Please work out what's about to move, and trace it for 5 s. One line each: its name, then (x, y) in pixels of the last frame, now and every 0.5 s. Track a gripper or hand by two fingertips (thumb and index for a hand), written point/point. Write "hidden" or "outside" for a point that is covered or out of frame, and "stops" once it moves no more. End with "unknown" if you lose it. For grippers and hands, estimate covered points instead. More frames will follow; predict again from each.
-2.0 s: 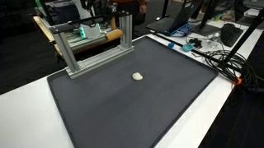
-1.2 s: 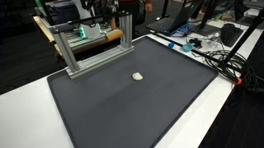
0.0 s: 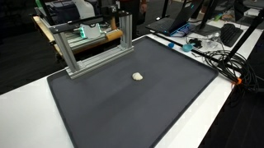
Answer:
gripper: outside outside outside (107, 0)/outside (105, 6)/(119, 5) (105, 8)/(119, 7) (108, 10)/(116, 9) stops

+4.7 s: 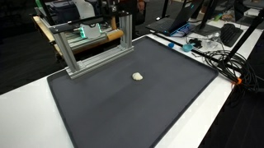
gripper: (107, 10)/(116, 8) (107, 9)/(115, 9) (103, 9)/(116, 8) (106, 10)/(115, 9) (107, 10)/(115, 9) (105, 5)/(118, 4) (105, 6)/(119, 5) (105, 5)/(120, 3) (106, 7)/(120, 5) (106, 10)/(119, 9) (106, 11)/(117, 9)

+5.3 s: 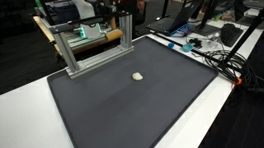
wooden dough roller: (114, 32) (114, 32) (114, 32) (114, 32) (116, 32) (115, 32) (115, 32) (115, 32) (116, 32) (118, 33) (119, 35)
bystander's hand: (138, 8)/(140, 10) (139, 8)/(141, 10) (139, 8)/(141, 10) (139, 8)/(141, 10) (139, 7)/(141, 9) (139, 7)/(141, 9) (139, 8)/(141, 10) (138, 8)/(140, 10) (138, 7)/(140, 10) (138, 8)/(140, 10) (143, 11)/(145, 13)
gripper: (105, 11)/(117, 9) (105, 9)/(116, 7) (106, 9)/(116, 7) (106, 9)/(116, 7) (106, 10)/(115, 9) (107, 11)/(115, 10) (109, 10)/(116, 9) (109, 10)/(117, 9) (109, 11)/(116, 9) (109, 7)/(117, 6) (111, 8)/(120, 7)

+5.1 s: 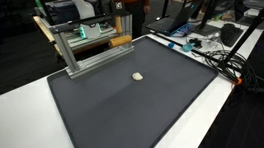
wooden dough roller: (120, 36) (128, 34) (139, 42) (137, 59) (137, 64) (137, 69) (138, 70) (139, 71) (141, 72) stops
bystander's hand: (145, 12)/(147, 14) (154, 14)/(156, 17) (151, 14)/(153, 16) outside (150, 14)/(152, 16) (150, 14)/(152, 16) (151, 14)/(152, 16) outside outside (151, 14)/(152, 16) (151, 14)/(152, 16)
gripper: (111, 7)/(120, 7) (121, 4)/(130, 4) (141, 16)/(148, 16) (137, 35)/(143, 34) (134, 46)/(141, 44) (135, 50)/(142, 48) (136, 51)/(143, 49) (137, 53)/(145, 50) (140, 55)/(148, 53) (139, 54)/(147, 52) (139, 54)/(146, 51)

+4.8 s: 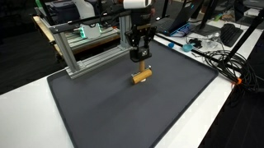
wooden dough roller: (141, 73) (140, 72) (135, 69) (129, 66) (131, 66) (137, 69) (137, 69) (133, 67) (132, 65) (133, 63) (136, 69)
gripper: (138, 54)/(145, 51) (137, 53)/(144, 51) (133, 50)/(139, 48) (128, 50)/(134, 48) (128, 45)/(136, 43) (135, 50)/(142, 47) (134, 51)/(141, 49) (131, 52)/(138, 49) (126, 46)/(134, 44) (130, 44)/(137, 42) (133, 51)/(140, 49)

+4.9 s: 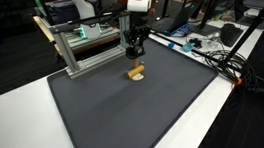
wooden dough roller: (135, 69) (137, 69) (139, 70) (142, 72) (145, 74) (142, 72) (137, 68) (133, 66) (133, 67) (134, 68) (139, 69)
gripper: (133, 51)/(140, 49) (135, 52)/(142, 49) (137, 53)/(144, 51) (140, 55)/(147, 53) (141, 57)/(149, 54) (144, 58)/(153, 54) (125, 33)/(134, 31) (126, 41)/(134, 38) (126, 40)/(133, 38) (126, 41)/(133, 38) (137, 39)/(140, 38)

